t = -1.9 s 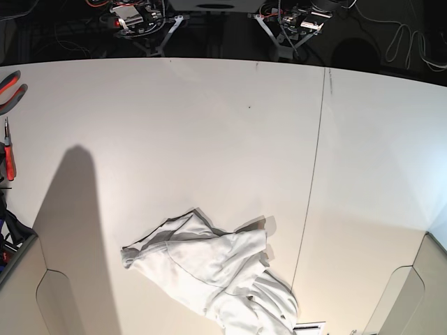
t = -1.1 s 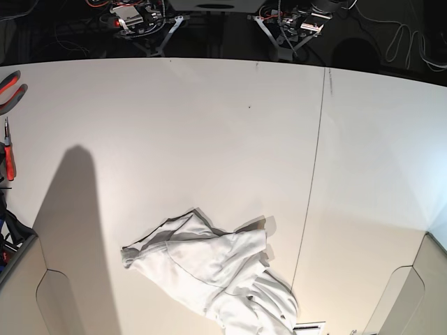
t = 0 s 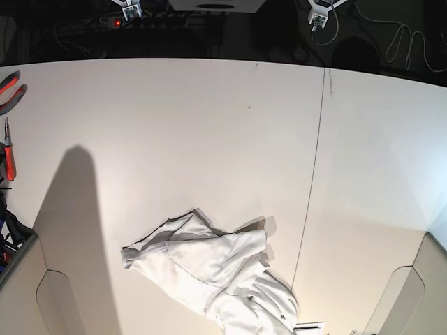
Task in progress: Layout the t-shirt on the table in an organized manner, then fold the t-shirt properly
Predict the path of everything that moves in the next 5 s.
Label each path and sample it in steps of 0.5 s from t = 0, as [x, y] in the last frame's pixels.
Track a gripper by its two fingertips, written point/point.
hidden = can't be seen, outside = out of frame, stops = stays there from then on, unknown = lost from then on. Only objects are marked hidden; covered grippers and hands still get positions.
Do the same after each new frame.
white t-shirt: [221, 276] [221, 276] [221, 276] [221, 276] [221, 276] [221, 276] [221, 276] [220, 276] [220, 276] [219, 270] [212, 239]
robot's left gripper: outside outside [316, 33]/[315, 32] [348, 108]/[347, 108] [356, 168]/[353, 167] [368, 174]/[359, 171] [372, 179]/[364, 177] [372, 180]/[364, 178] [372, 179]/[364, 178] [372, 185]/[364, 183] [373, 181]/[365, 179]
robot's right gripper: outside outside [135, 26]/[134, 27] [125, 86]/[125, 86] [148, 181]/[147, 181] [207, 216]/[183, 223] [192, 220]/[192, 220] [201, 217]/[178, 224] [203, 215]/[184, 221] [199, 204]/[198, 204] [219, 119]/[218, 119]

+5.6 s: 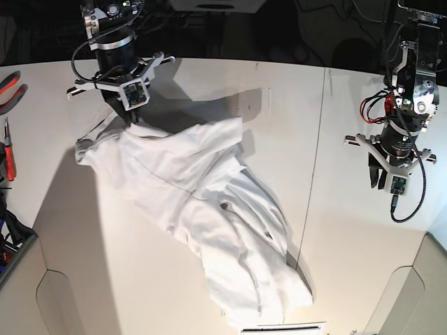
white t-shirt: [204, 202] [198, 196] [196, 199] [199, 211] [196, 206] [196, 206] [196, 206] [178, 215] [171, 216] [168, 220] [168, 221]
robot's left gripper: [374, 181]/[366, 179] [372, 181]/[364, 179] [370, 180]/[362, 179] [369, 181]/[361, 180] [369, 181]/[361, 179] [366, 180]/[358, 178] [366, 180]/[358, 178] [366, 180]/[358, 178] [366, 181]/[358, 179] [367, 190]/[359, 188] [367, 195]/[359, 193]
robot's right gripper: [136, 118]/[134, 119] [196, 96]/[176, 114] [209, 136]/[209, 136] [100, 280]/[99, 280] [93, 283]/[73, 286] [121, 231]/[99, 223] [119, 218]/[119, 218] [75, 321]/[75, 320] [68, 334]/[51, 328] [190, 254]/[190, 254] [219, 206]/[219, 206]

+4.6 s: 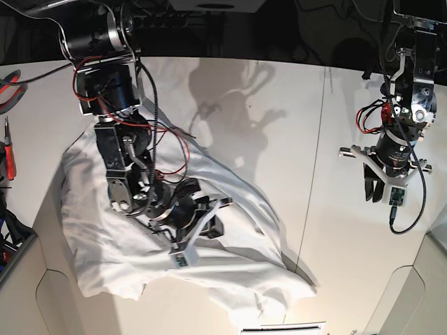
white t-shirt: [168, 221] [168, 221] [171, 203] [159, 192] [137, 202] [137, 202] [137, 201] [137, 201] [138, 202] [148, 206] [145, 201]
robot's left gripper: [367, 194]/[359, 192] [367, 195]/[359, 193] [367, 196]/[359, 194] [367, 195]/[359, 194] [340, 186]/[326, 178] [287, 186]/[278, 173] [271, 200]/[265, 186] [282, 188]/[281, 186] [295, 247]/[295, 246] outside [299, 321]/[287, 313]
robot's right gripper: [215, 236]/[215, 236] [214, 196]/[214, 196] [209, 130]/[208, 130] [130, 144]/[130, 144] [172, 188]/[172, 188] [181, 158]/[181, 158] [181, 151]/[181, 151] [181, 140]/[181, 141] [181, 140]/[181, 140] [187, 126]/[187, 126] [187, 136]/[187, 136]

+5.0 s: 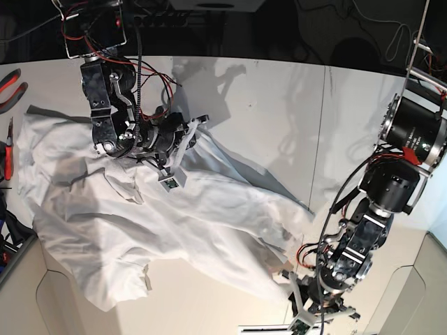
white t-shirt: [145, 201] [146, 200] [146, 199] [151, 198] [157, 199] stops
robot's left gripper: [299, 321]/[287, 313] [317, 257]/[306, 249] [268, 210]/[257, 201] [310, 179]/[300, 172] [326, 184]/[314, 177] [345, 212]/[331, 207] [330, 203]/[317, 196] [319, 197]/[306, 190] [306, 193]/[293, 185] [309, 182]/[296, 174] [317, 186]/[305, 180]
robot's right gripper: [187, 136]/[187, 136] [193, 204]/[193, 204] [170, 216]/[170, 216] [151, 215]/[150, 215] [150, 220]/[150, 220] [163, 247]/[147, 251] [157, 204]/[142, 209] [126, 206]/[109, 210] [119, 185]/[118, 186] [106, 206]/[105, 206] [118, 145]/[117, 146]

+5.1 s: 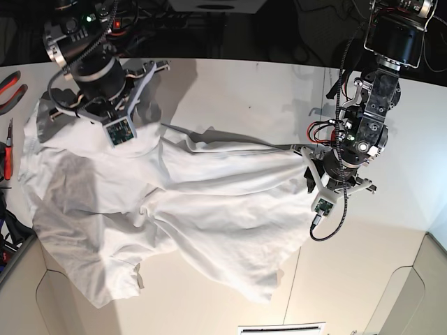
white t-shirt: [155, 197] [151, 186] [149, 177] stops
robot's left gripper: [317, 188]/[305, 181] [317, 188]/[305, 182] [319, 193]/[308, 187] [342, 203]/[329, 197] [342, 203]/[329, 197] [341, 203]/[329, 198] [341, 203]/[329, 198] [341, 203]/[329, 198] [310, 231]/[300, 227] [235, 219]/[235, 218] [341, 217]/[340, 216]
robot's right gripper: [122, 130]/[121, 131] [118, 55]/[117, 56] [124, 23]/[123, 24] [113, 28]/[112, 29] [125, 25]/[109, 32] [123, 89]/[107, 96] [123, 110]/[106, 117] [112, 124]/[96, 129] [74, 153]/[74, 153] [74, 147]/[74, 147] [70, 145]/[70, 145]

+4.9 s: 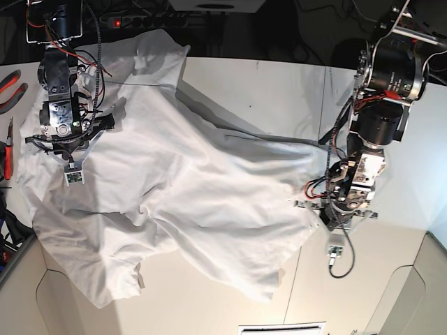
white t-shirt: [151, 174] [151, 174] [152, 175] [161, 177] [169, 175] [175, 172] [175, 170] [176, 169] [173, 167] stops
robot's left gripper: [321, 221]/[320, 221] [309, 222]/[309, 222] [253, 209]/[252, 209] [322, 201]/[321, 200] [321, 177]/[320, 177] [320, 160]/[320, 160] [309, 233]/[308, 232] [281, 227]/[281, 227] [329, 216]/[329, 216] [323, 250]/[322, 250] [288, 220]/[288, 220]
robot's right gripper: [70, 145]/[70, 145] [72, 145]/[72, 145] [72, 145]/[72, 145] [73, 145]/[73, 145] [74, 205]/[73, 205] [104, 263]/[104, 263] [87, 221]/[87, 221] [86, 216]/[86, 216] [68, 212]/[68, 212] [70, 212]/[70, 212] [77, 213]/[76, 213]

